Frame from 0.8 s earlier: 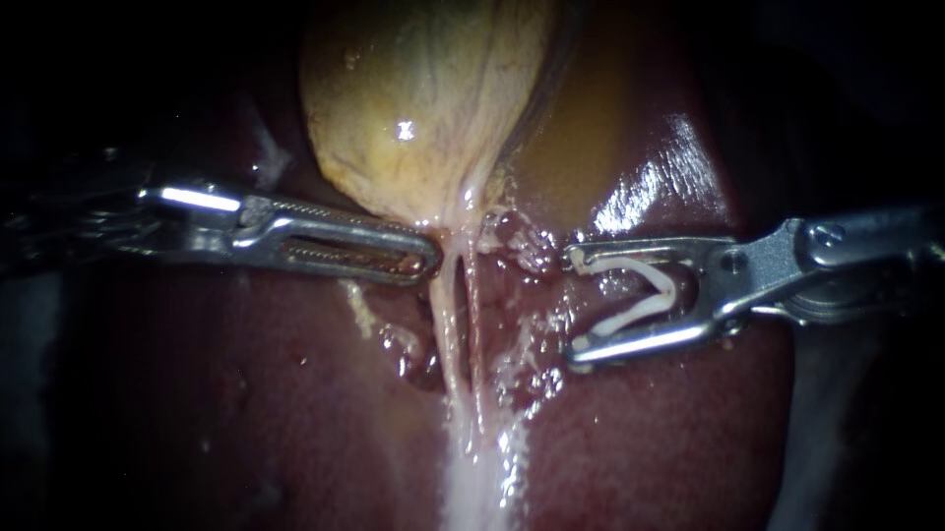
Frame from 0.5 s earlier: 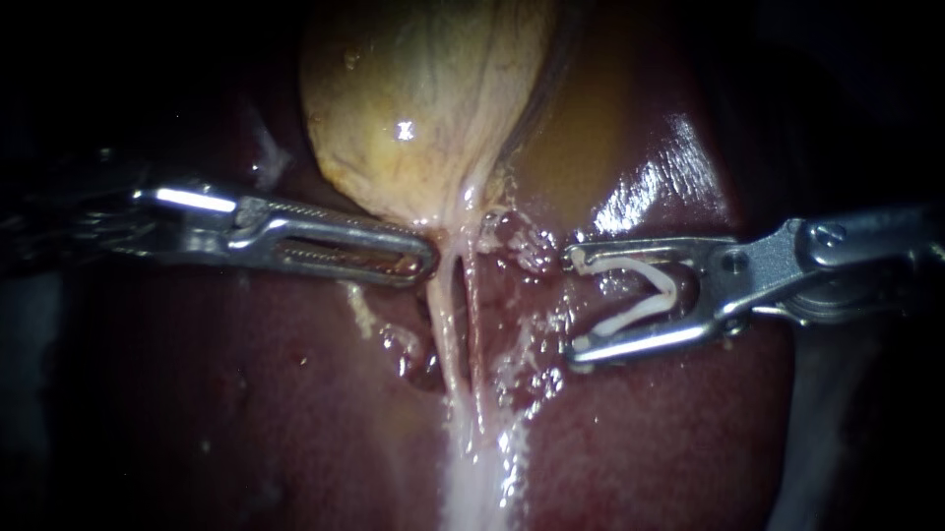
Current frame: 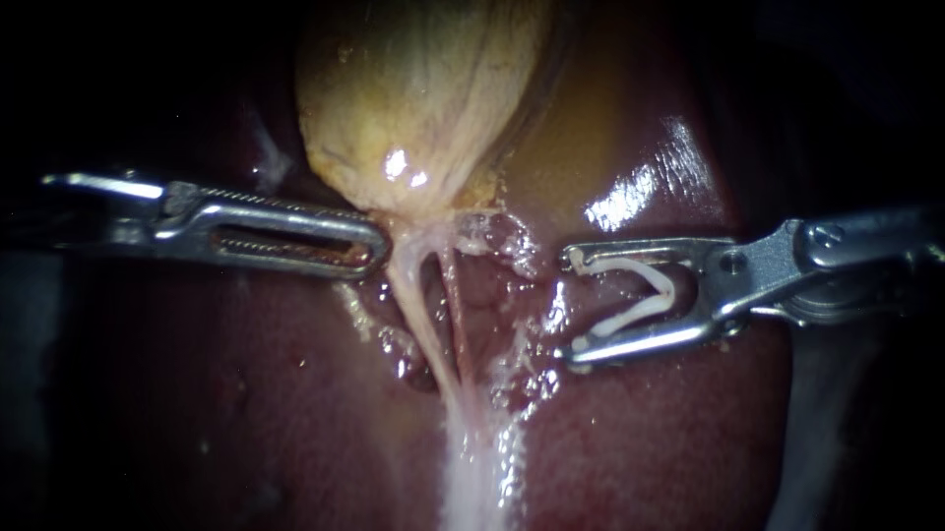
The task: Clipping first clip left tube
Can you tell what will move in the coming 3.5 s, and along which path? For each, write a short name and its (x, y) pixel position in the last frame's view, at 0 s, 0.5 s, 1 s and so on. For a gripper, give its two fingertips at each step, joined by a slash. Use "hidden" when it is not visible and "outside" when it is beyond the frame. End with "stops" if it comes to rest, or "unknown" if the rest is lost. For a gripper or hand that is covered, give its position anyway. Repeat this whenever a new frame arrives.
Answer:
white surgical clip: (626, 296) (565, 319) (493, 342) (456, 386) (442, 412) (436, 410) (435, 402) (434, 395)
right gripper: (565, 255)/(567, 355) (508, 279)/(506, 381) (440, 301)/(434, 397) (410, 349)/(397, 441) (395, 377)/(387, 466) (382, 396)/(379, 446) (379, 397)/(376, 426) (378, 394)/(376, 413)

